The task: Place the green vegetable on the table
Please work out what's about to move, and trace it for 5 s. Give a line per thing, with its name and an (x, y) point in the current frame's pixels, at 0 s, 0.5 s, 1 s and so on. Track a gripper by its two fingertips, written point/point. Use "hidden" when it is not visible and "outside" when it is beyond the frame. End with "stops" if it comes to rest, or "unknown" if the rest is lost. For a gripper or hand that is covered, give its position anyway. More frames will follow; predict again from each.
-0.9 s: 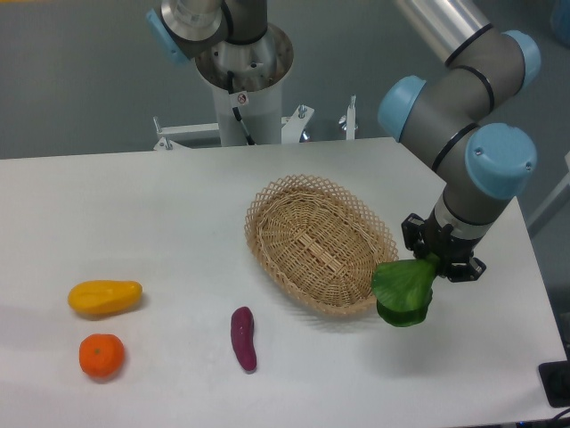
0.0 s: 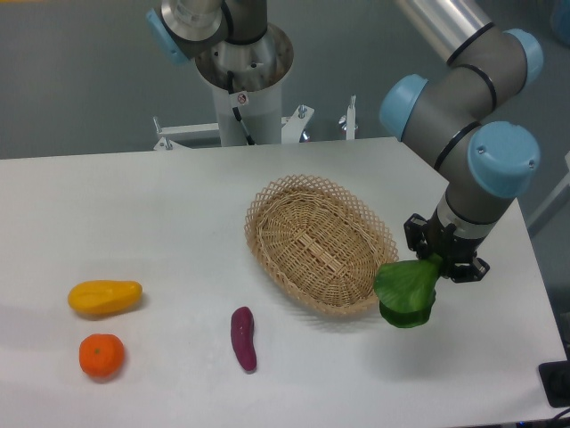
green leafy vegetable: (409, 290) (407, 283) (406, 276) (438, 254) (444, 250) (433, 259) stops
gripper: (425, 276)/(417, 270) (413, 261)/(406, 257) (403, 253)/(396, 252) (434, 231)/(427, 230) (444, 229)/(432, 226) (454, 233)/(410, 223) (476, 239)/(428, 228) (485, 240)/(435, 220) (482, 270)/(433, 244) (477, 277)/(429, 248) (474, 278)/(427, 249)

